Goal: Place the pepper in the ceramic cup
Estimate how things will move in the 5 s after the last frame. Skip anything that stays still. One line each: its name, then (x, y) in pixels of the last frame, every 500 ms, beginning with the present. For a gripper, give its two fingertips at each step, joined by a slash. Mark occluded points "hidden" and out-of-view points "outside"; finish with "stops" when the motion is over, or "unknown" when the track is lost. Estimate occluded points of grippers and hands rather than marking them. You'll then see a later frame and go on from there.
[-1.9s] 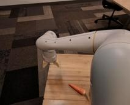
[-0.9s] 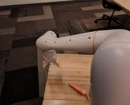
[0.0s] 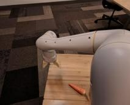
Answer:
robot's right gripper: (45, 70)/(58, 68) (45, 70)/(58, 68) (45, 70)/(58, 68) (45, 70)/(58, 68) (45, 70)/(58, 68) (46, 70)/(58, 68) (49, 73)/(62, 69) (59, 76)/(67, 67) (60, 76)/(67, 66) (59, 78)/(65, 66) (60, 80)/(66, 67)

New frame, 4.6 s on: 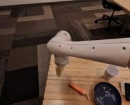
orange toy carrot: (78, 89) (78, 89) (78, 89) (78, 89) (78, 89) (78, 89) (78, 89) (78, 89) (78, 89) (80, 88) (87, 80)
robot's right gripper: (59, 78)/(65, 66) (60, 80)/(66, 67) (60, 80)/(66, 67) (64, 82)/(69, 70) (72, 85)/(76, 72) (77, 90)/(80, 76) (77, 94)/(82, 81) (77, 97)/(82, 84) (78, 100)/(83, 88) (79, 94)/(81, 90) (83, 86)/(84, 86)

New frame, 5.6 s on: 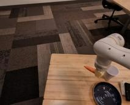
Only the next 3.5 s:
orange toy carrot: (95, 71) (95, 71) (113, 70) (125, 73) (124, 74) (123, 75) (116, 71) (117, 71)
robot's right gripper: (97, 75)/(97, 74) (98, 74)/(98, 74) (119, 75)/(120, 75) (129, 78)/(129, 78) (129, 80)/outside (124, 78)/(125, 77) (117, 74)/(118, 72) (113, 78)/(121, 68)

